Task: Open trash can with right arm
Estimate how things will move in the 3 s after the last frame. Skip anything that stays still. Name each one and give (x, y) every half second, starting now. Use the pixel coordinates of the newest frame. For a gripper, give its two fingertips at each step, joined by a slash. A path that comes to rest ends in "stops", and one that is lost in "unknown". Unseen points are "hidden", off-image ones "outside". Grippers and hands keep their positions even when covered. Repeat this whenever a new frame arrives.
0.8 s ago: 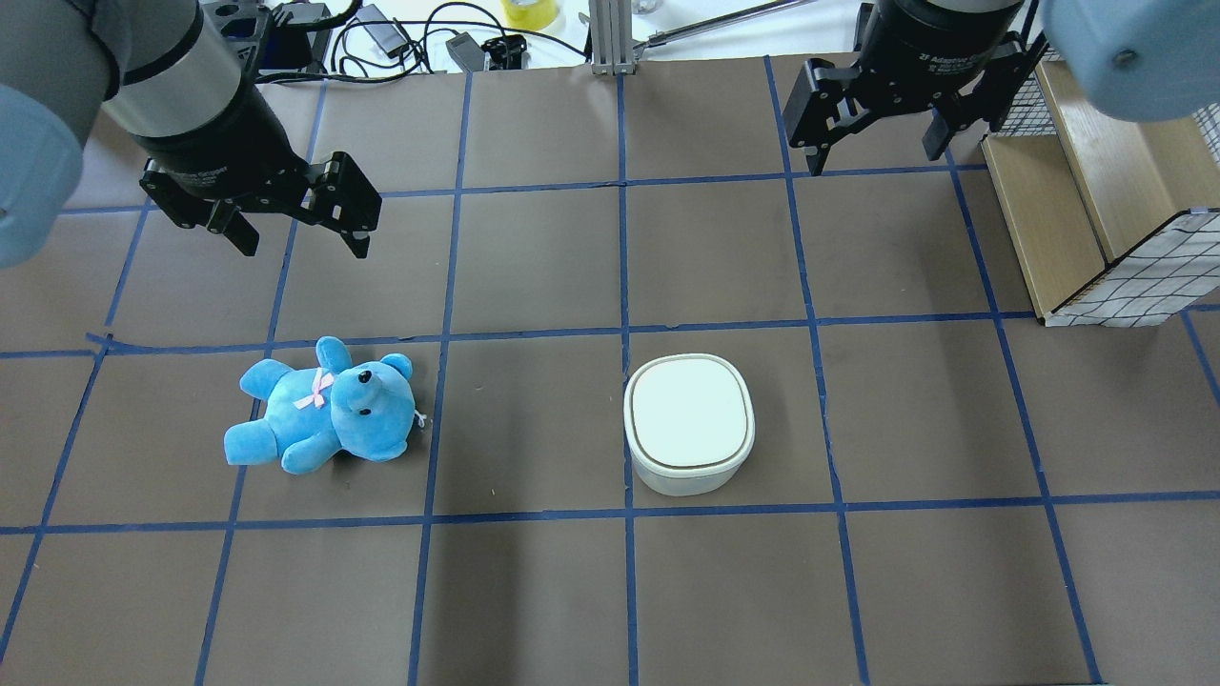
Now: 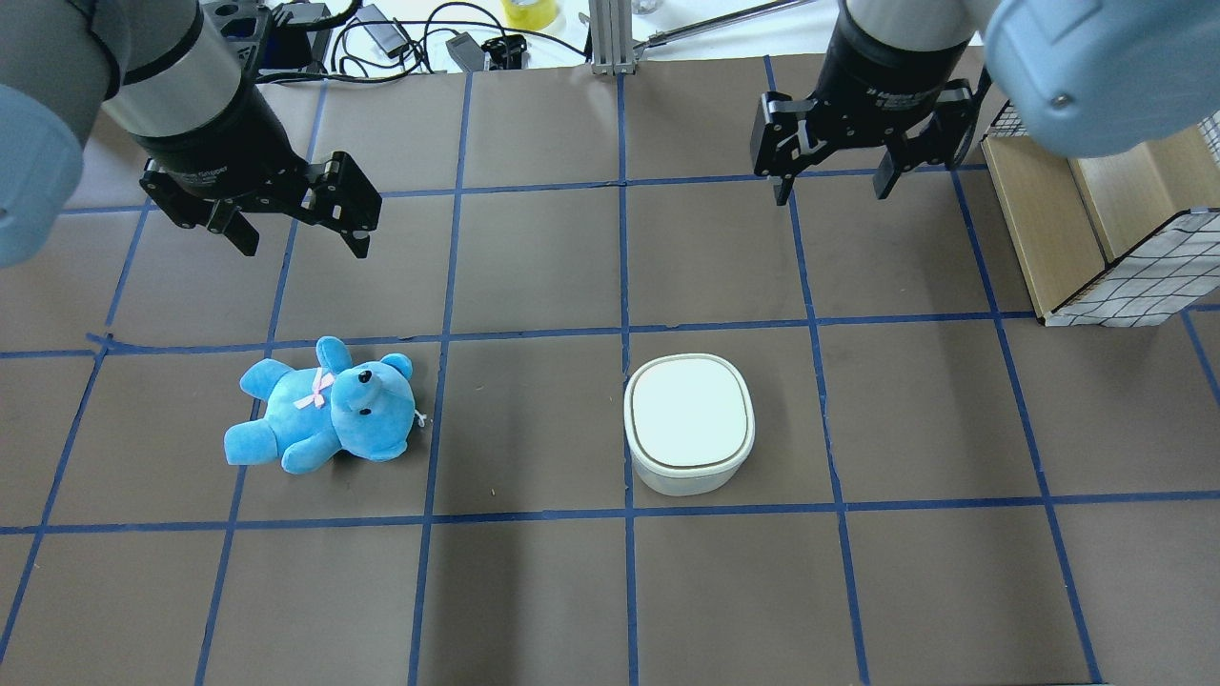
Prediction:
robot's right gripper: (781, 195)/(881, 190) (741, 322)/(767, 321) (732, 384)/(732, 384) (720, 402)/(720, 402) (722, 407)/(722, 407) (700, 363)/(736, 360) (698, 262)/(804, 252)

